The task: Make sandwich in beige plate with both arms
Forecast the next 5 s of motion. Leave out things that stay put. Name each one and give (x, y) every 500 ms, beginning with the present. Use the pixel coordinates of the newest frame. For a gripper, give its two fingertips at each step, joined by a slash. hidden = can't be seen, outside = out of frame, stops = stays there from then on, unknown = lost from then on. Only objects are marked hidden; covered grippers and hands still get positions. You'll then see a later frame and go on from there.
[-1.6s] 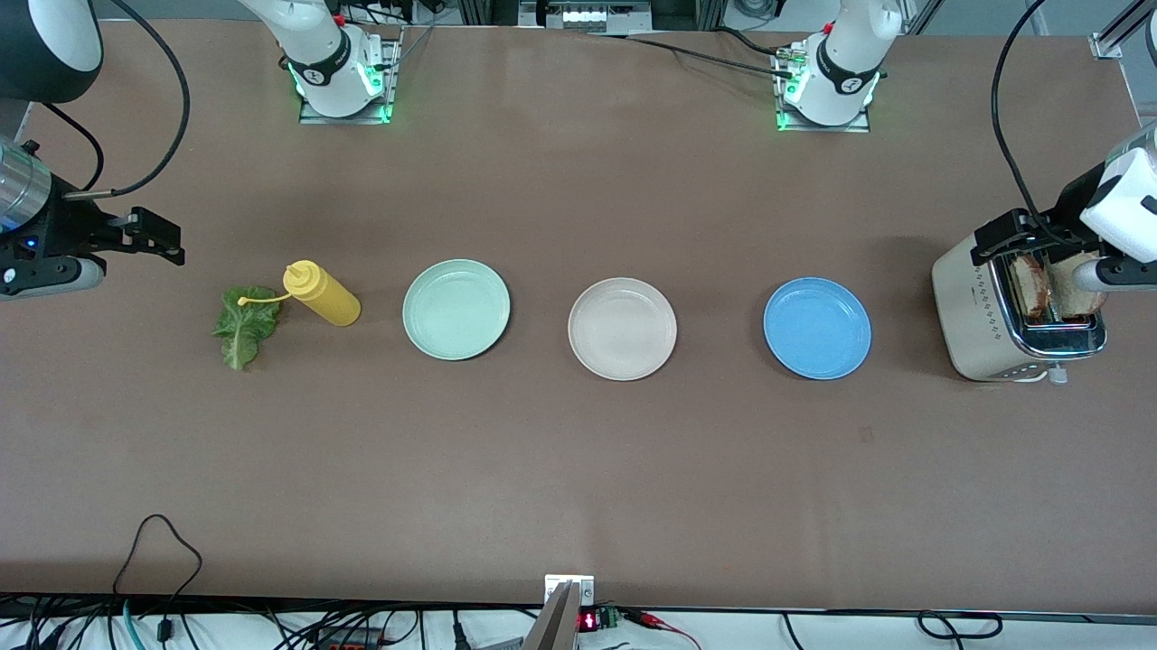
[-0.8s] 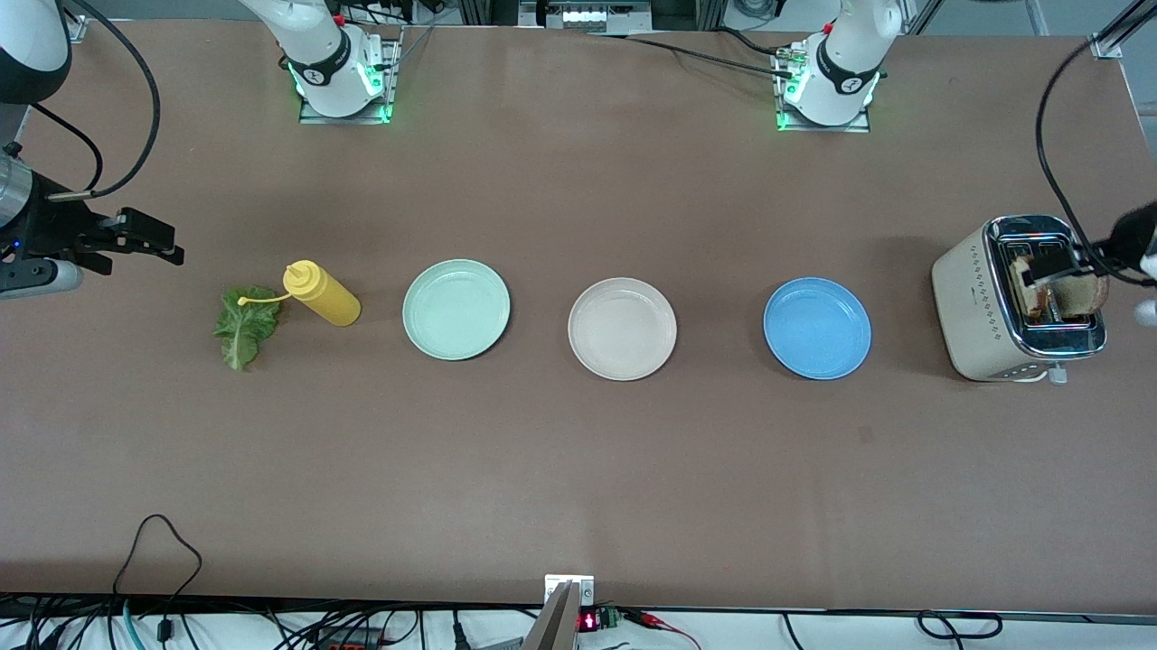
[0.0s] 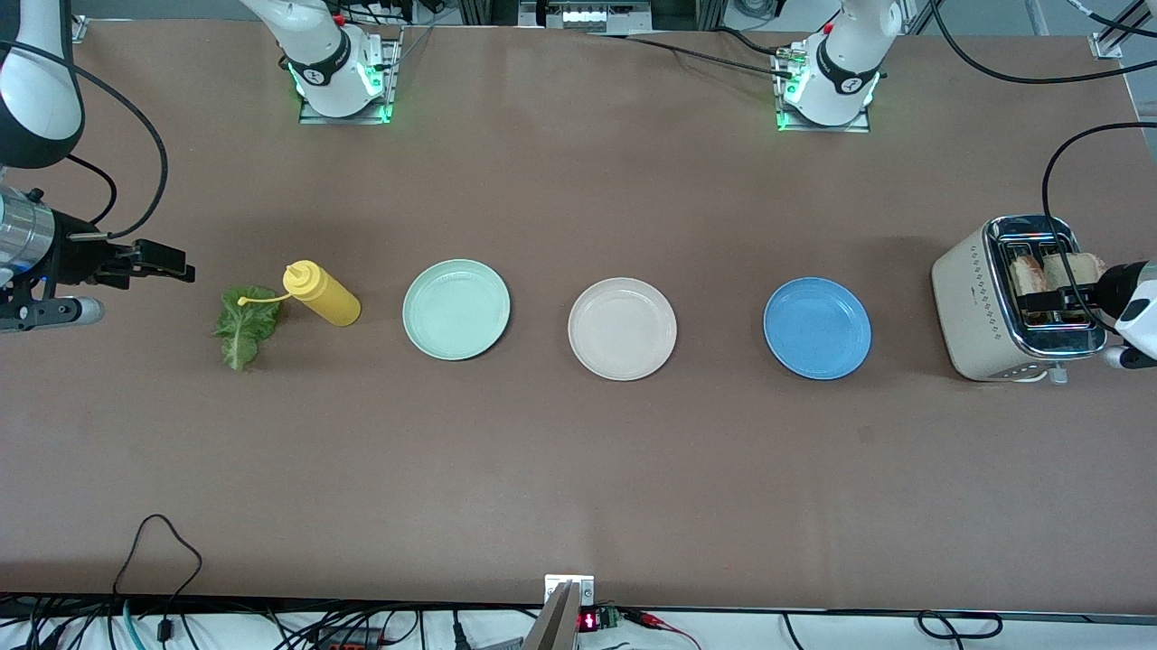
bread slice: (1030, 285) (1030, 285) (1033, 284) (1011, 277) (885, 270) (747, 292) (614, 312) (609, 314) (609, 315) (616, 317) (619, 320)
robot's left gripper: (1022, 303)/(1077, 296) (1004, 289)/(1044, 284) (1014, 277)/(1022, 276) (1045, 259)/(1051, 258) (872, 239)/(879, 241) (670, 260)/(675, 262) (619, 288)/(623, 290) (609, 292)/(614, 293) (612, 296)/(619, 297) (620, 312)/(655, 315) (629, 326)/(675, 334)
robot's right gripper: (129, 282)/(190, 276) (133, 284)/(193, 277) (134, 284)/(194, 277) (135, 284)/(195, 278) (148, 284)/(207, 275) (160, 282)/(219, 273) (163, 277)/(221, 268) (169, 271)/(226, 262) (179, 263)/(234, 252) (186, 256)/(240, 242) (181, 266)/(236, 248)

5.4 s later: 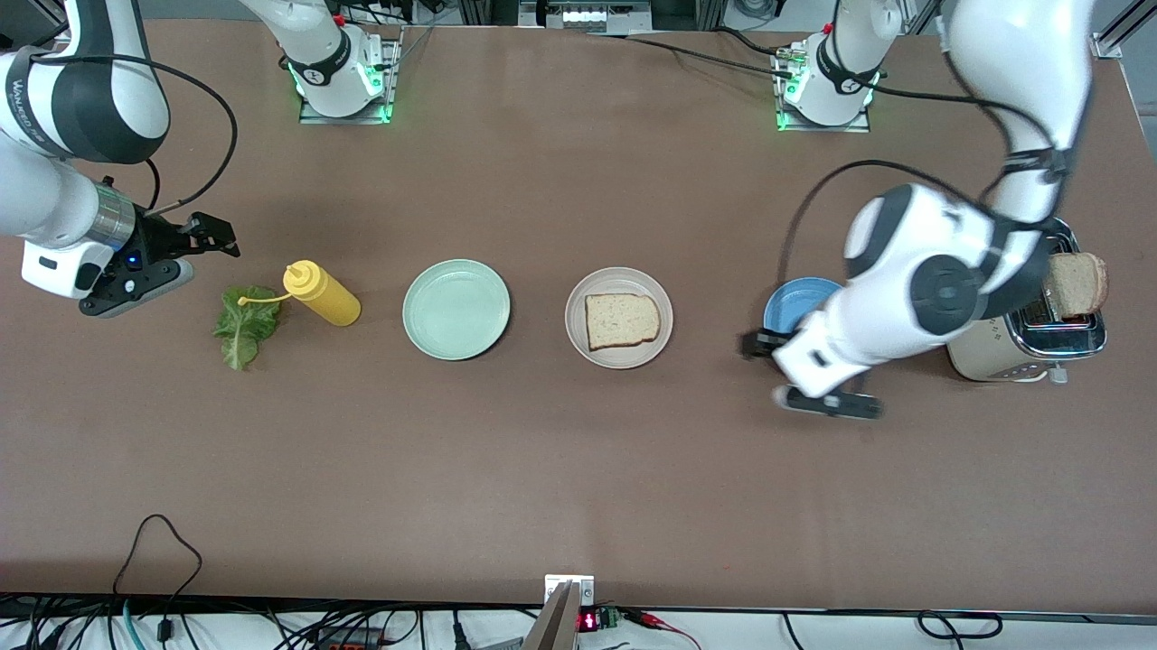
robot's left gripper: (739, 351)/(794, 360) (908, 349)/(974, 345) (966, 334)/(1040, 334) (1002, 298)/(1078, 294) (997, 278)/(1070, 273) (994, 272)/(1067, 266) (991, 268)/(1063, 263) (996, 268)/(1069, 263) stops
robot's right gripper: (179, 277)/(233, 252) (180, 283)/(232, 253) (198, 301)/(233, 255) (218, 310)/(235, 259) (235, 305)/(247, 257) (284, 309)/(293, 264) (305, 304)/(313, 260) (309, 307)/(317, 262) (322, 313)/(331, 269) (329, 313)/(335, 283) (338, 326)/(343, 298)

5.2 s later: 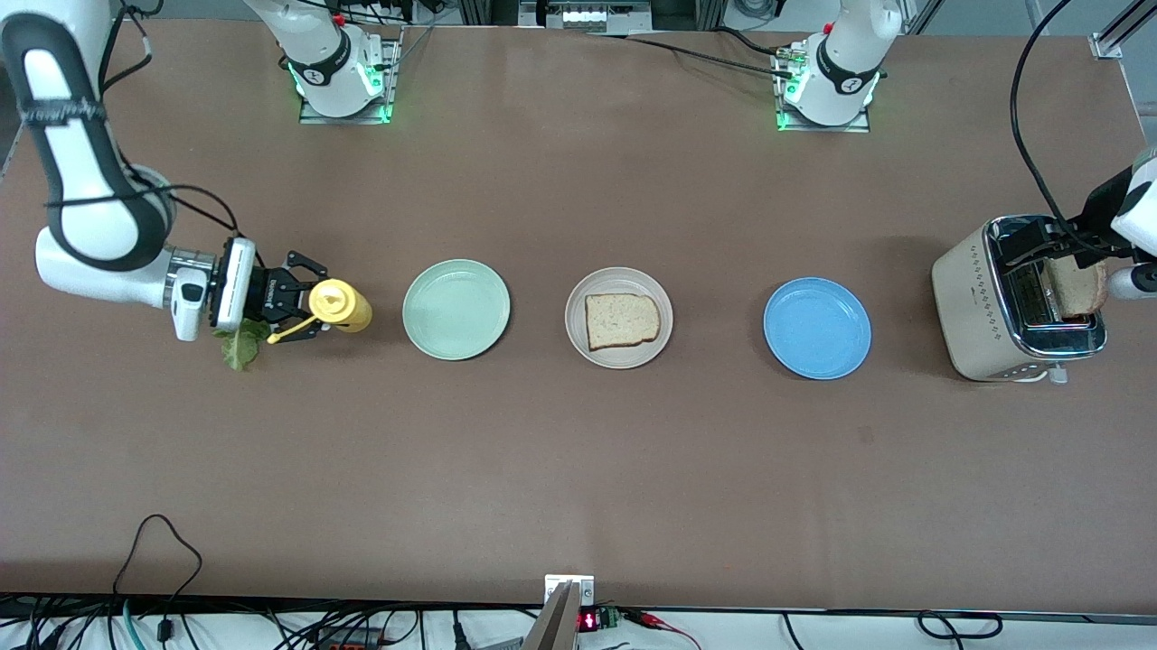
yellow mustard bottle: (340, 305) (398, 289) (457, 272) (516, 256) (544, 286) (549, 292) (525, 310) (471, 311) (414, 309) (362, 306) (354, 302)
robot's right gripper: (350, 322)/(355, 294) (431, 304)/(440, 277) (479, 273)/(491, 248) (506, 266)/(517, 244) (537, 298)/(547, 278) (542, 303)/(551, 283) (515, 320)/(528, 300) (436, 330)/(451, 305) (372, 335)/(381, 308) (358, 323)/(362, 296) (340, 307)/(343, 281)

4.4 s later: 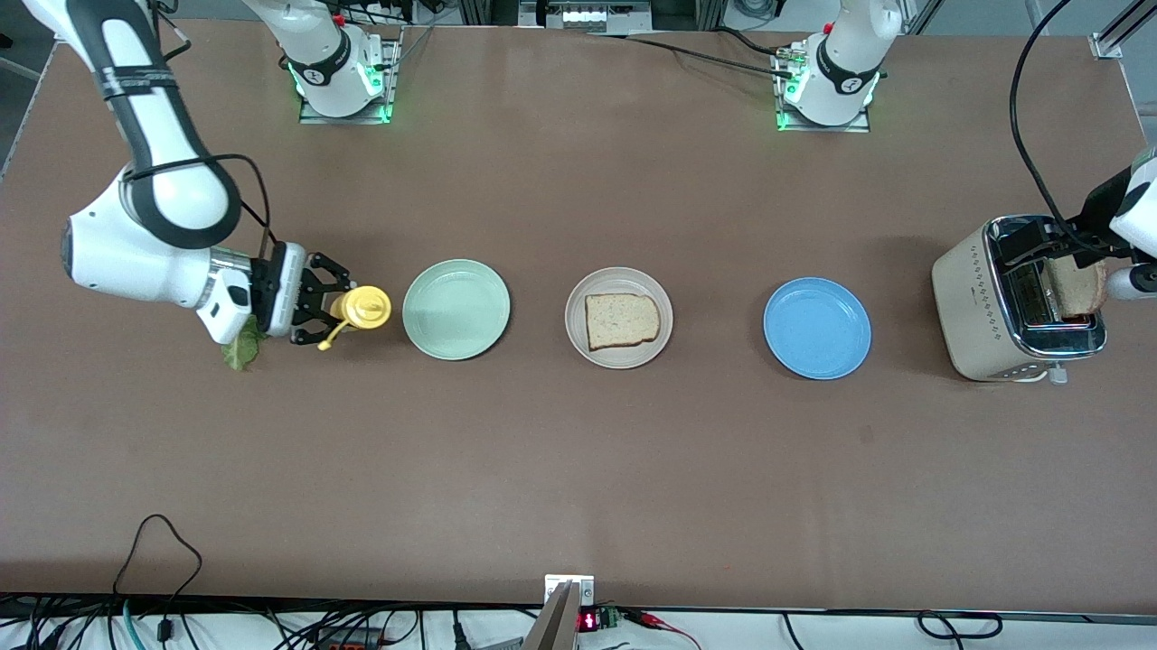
yellow mustard bottle: (363, 307) (355, 303) (347, 299) (339, 295) stops
robot's right gripper: (362, 324)/(367, 297) (342, 308)/(345, 282) (349, 308)/(352, 284) (348, 308)/(350, 286) (347, 307)/(350, 285) (334, 319)/(340, 276) (301, 317)/(309, 271) (213, 339)/(227, 290) (189, 338)/(203, 297) (174, 351)/(205, 327) (176, 362)/(220, 354)

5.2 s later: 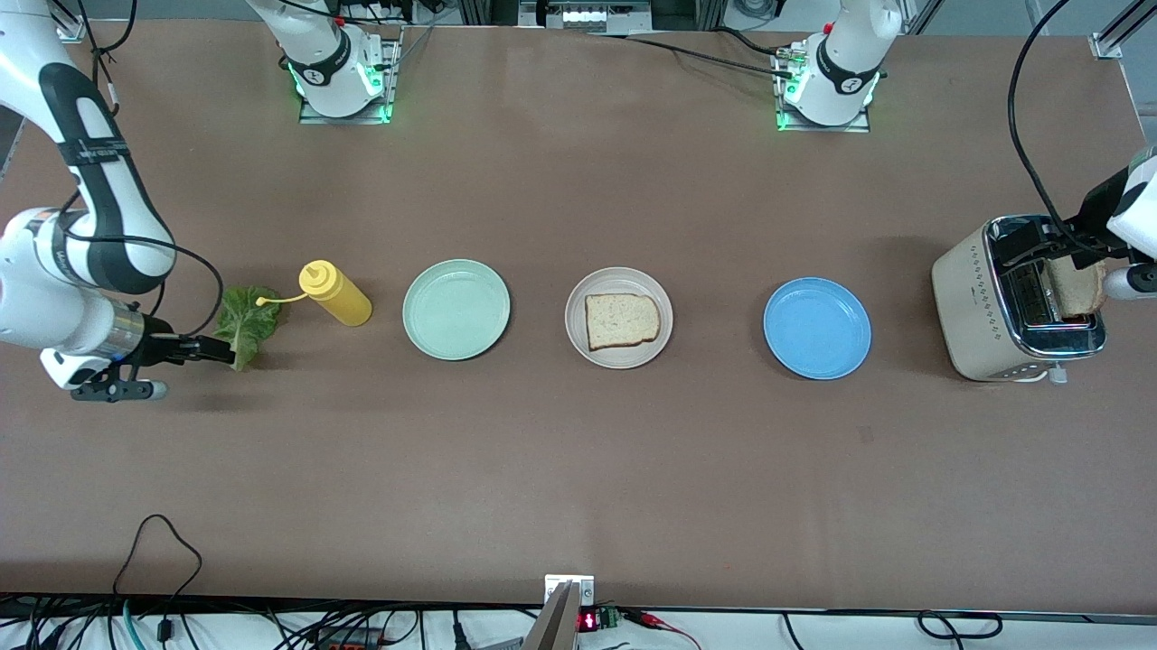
green lettuce leaf: (246, 325) (246, 325) (246, 324) (250, 317) (243, 322) (227, 293) (209, 255) (320, 255) (475, 267) (612, 279) (617, 290)
robot's left gripper: (998, 269)/(1071, 263) (998, 269)/(1071, 263) (997, 269)/(1070, 264) (997, 269)/(1070, 264) (998, 269)/(1071, 263) (998, 269)/(1071, 263) (998, 268)/(1071, 263) (1011, 275)/(1081, 267) (1032, 289)/(1097, 276) (1063, 304)/(1117, 286) (1076, 295)/(1126, 281)
robot's right gripper: (183, 360)/(229, 358) (197, 357)/(244, 356) (212, 356)/(251, 355) (233, 355)/(243, 355) (225, 360)/(228, 360) (178, 341)/(180, 340) (172, 302)/(175, 302) (302, 285)/(305, 286) (458, 289)/(461, 291) (565, 295)/(567, 297) (580, 303)/(581, 306)

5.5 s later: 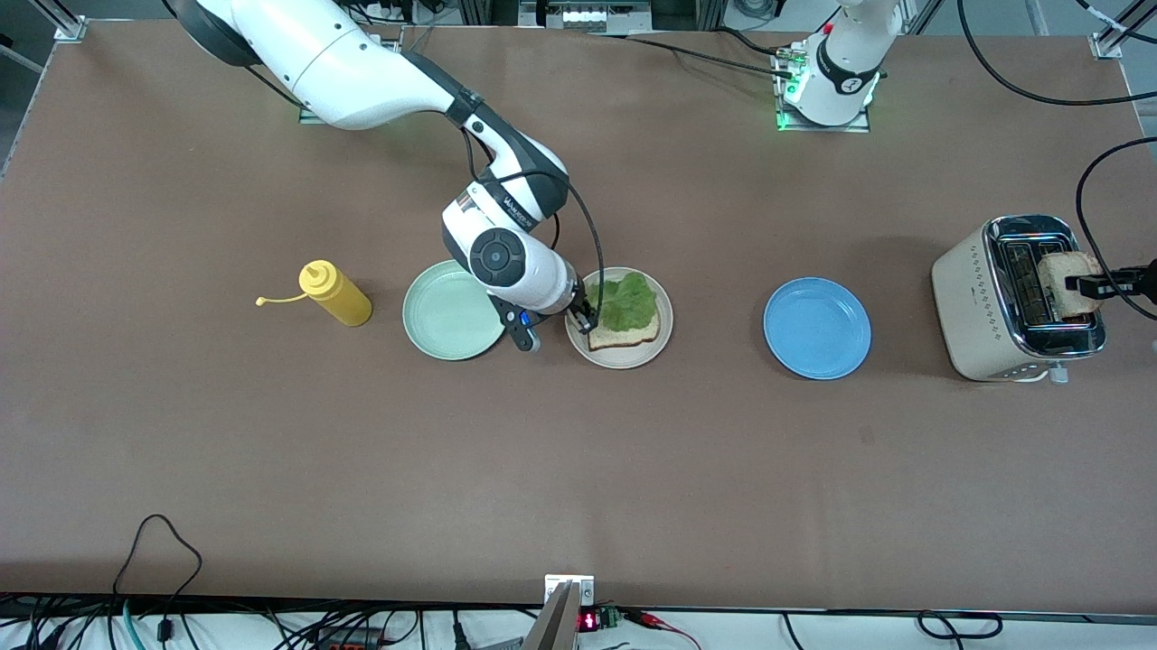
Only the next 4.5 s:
bread slice: (1068, 283) (1003, 277) (937, 270) (856, 270) (748, 280) (644, 291) (627, 302) (626, 308) (627, 313) (627, 319)
robot's left gripper: (1067, 284)/(1080, 281) (1123, 247)/(1131, 246) (1044, 239)/(1048, 240) (851, 280)/(853, 281) (709, 286)/(712, 286) (660, 289)/(663, 290) (638, 299)/(640, 300) (638, 306)/(640, 307) (639, 312)/(641, 313) (637, 319)/(646, 324)
robot's right gripper: (581, 299)/(589, 311) (565, 293)/(589, 333) (471, 263)/(508, 305) (296, 231)/(351, 253) (142, 255)/(208, 252) (119, 266)/(188, 259) (116, 269)/(186, 260) (130, 270)/(200, 259) stops

